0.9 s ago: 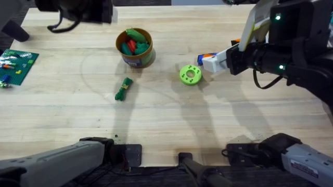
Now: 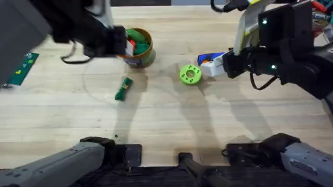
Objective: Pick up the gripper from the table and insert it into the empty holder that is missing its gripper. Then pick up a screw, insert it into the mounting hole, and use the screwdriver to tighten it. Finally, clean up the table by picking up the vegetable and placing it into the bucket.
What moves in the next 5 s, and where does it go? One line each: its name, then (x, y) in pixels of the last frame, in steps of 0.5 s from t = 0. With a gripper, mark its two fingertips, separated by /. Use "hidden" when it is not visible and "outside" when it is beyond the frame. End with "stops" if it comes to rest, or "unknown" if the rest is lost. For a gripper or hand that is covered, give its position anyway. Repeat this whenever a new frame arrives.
green toy asparagus bundle: (124, 89) (124, 89) (124, 89) (124, 89) (126, 79) (127, 70) (129, 60) (136, 23) (136, 38) stops
left gripper: (126, 47)/(95, 42) (132, 60)/(100, 55) (137, 74)/(105, 68) (143, 87)/(110, 81) (139, 77)/(116, 72) (135, 66)/(121, 64) (132, 56)/(126, 55) (140, 18)/(132, 16) (146, 34)/(125, 28) (149, 36)/(114, 28) outside
right gripper: (203, 63)/(229, 50) (203, 63)/(229, 50) (203, 63)/(229, 50) (203, 63)/(229, 50) (203, 63)/(229, 50) (203, 63)/(229, 50) (203, 63)/(229, 50) (203, 63)/(229, 50) (203, 63)/(229, 50) (206, 67)/(232, 55) (211, 55)/(241, 44)

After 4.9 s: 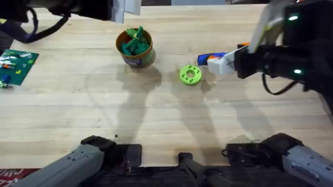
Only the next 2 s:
left gripper: outside outside outside (125, 5)/(87, 5) (120, 22)/(83, 22)
right gripper: (209, 58)/(238, 46) (221, 43)/(254, 34) (221, 44)/(254, 35) (223, 46)/(255, 37) (230, 51)/(262, 44)

